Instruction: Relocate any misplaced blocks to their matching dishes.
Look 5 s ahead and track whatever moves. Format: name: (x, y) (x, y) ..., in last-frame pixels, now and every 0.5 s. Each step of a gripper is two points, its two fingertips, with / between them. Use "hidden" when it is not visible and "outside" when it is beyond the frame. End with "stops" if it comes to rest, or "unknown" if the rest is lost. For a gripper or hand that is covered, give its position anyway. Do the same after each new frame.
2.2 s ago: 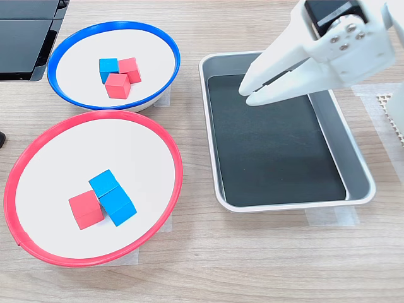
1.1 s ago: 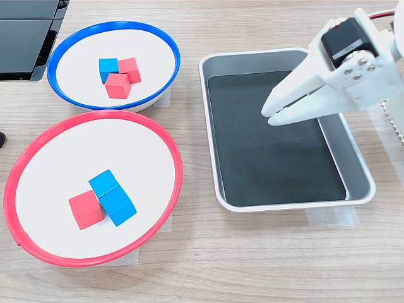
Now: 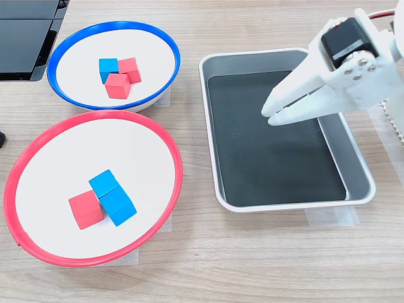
red block: (117, 86) (117, 86) (117, 86) (117, 86) (117, 86) (117, 86) (117, 86) (112, 80) (98, 66) (100, 111) (120, 153)
gripper: (273, 117)/(273, 116) (276, 124)/(276, 124) (234, 58)/(234, 57) (172, 61)/(172, 61) (120, 78)/(121, 70) (128, 99)/(132, 80) (129, 103)/(134, 87) (126, 103)/(129, 94) (116, 95)/(116, 94) (85, 125)/(84, 124) (136, 173)/(136, 172)

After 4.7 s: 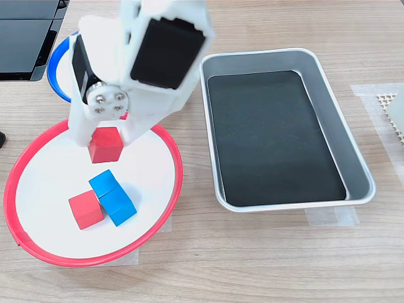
red block: (105, 145) (129, 158) (129, 175) (127, 175) hidden hidden hidden (123, 171) stops
blue block: (118, 206) (118, 206) (116, 207) (114, 208) (114, 208) (117, 207) (118, 201) (102, 144) (97, 81) (114, 80) (119, 85)
gripper: (111, 161)/(110, 160) (135, 174)/(135, 173) (144, 175)/(138, 161) (147, 201)/(135, 179) (144, 207)/(131, 185) (136, 216)/(124, 197) (134, 214)/(134, 213) (111, 166)/(110, 165) (100, 97)/(100, 96) (122, 106)/(122, 105) (152, 111)/(142, 95)

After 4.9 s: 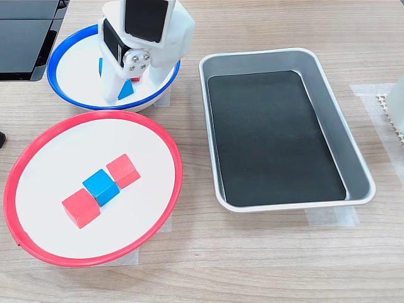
red block: (129, 68) (129, 68) (129, 68) (129, 68) (129, 68) (129, 68) (130, 69) (129, 69) (118, 72) (101, 77) (84, 83)
blue block: (109, 70) (109, 70) (109, 70) (109, 70) (109, 70) (104, 80) (102, 84) stops
gripper: (145, 113)/(135, 97) (154, 96)/(145, 80) (145, 72)/(144, 59) (148, 64)/(150, 51) (143, 77)/(145, 62) (137, 86)/(138, 71) (139, 93)/(139, 81) (131, 81)/(130, 71) (131, 80)/(131, 79) (114, 68)/(114, 68) (90, 84)/(90, 84)

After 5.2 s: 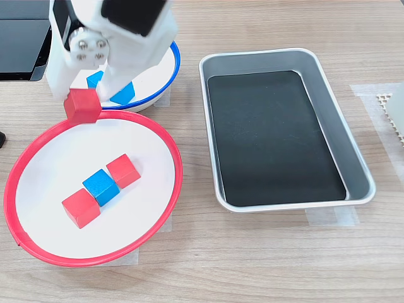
red block: (123, 171) (124, 171) hidden hidden hidden (114, 166) (111, 159) hidden hidden (110, 155) (110, 155)
red block: (83, 106) (111, 182) (117, 204) stops
red block: (81, 208) (81, 208) (76, 206) (77, 206) (76, 204) (69, 196) (63, 189) (63, 189) (68, 188) (81, 190) (81, 190)
blue block: (101, 187) (101, 187) (100, 187) (99, 185) (99, 184) (101, 183) (102, 183) (101, 186) (94, 162) (89, 76) (122, 42)
gripper: (90, 121)/(89, 120) (117, 190)/(117, 189) (141, 203)/(131, 189) (148, 205)/(136, 187) (132, 213)/(120, 194) (124, 190)/(113, 172) (118, 190)/(110, 176) (111, 196)/(111, 196) (104, 177)/(104, 177) (101, 79)/(101, 79) (127, 61)/(127, 61)

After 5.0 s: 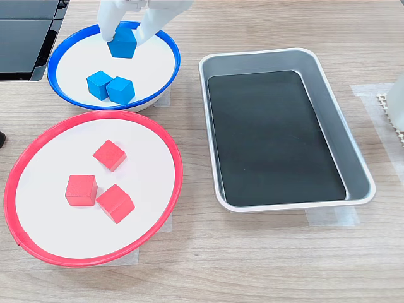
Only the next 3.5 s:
blue block: (122, 42) (140, 65) (133, 76) stops
gripper: (127, 61)/(127, 61) (142, 81)/(142, 79) (139, 78)/(136, 65) (107, 65)/(106, 63) (178, 47)/(178, 47) (261, 71)/(261, 71) (272, 97)/(272, 97) (272, 105)/(272, 105)

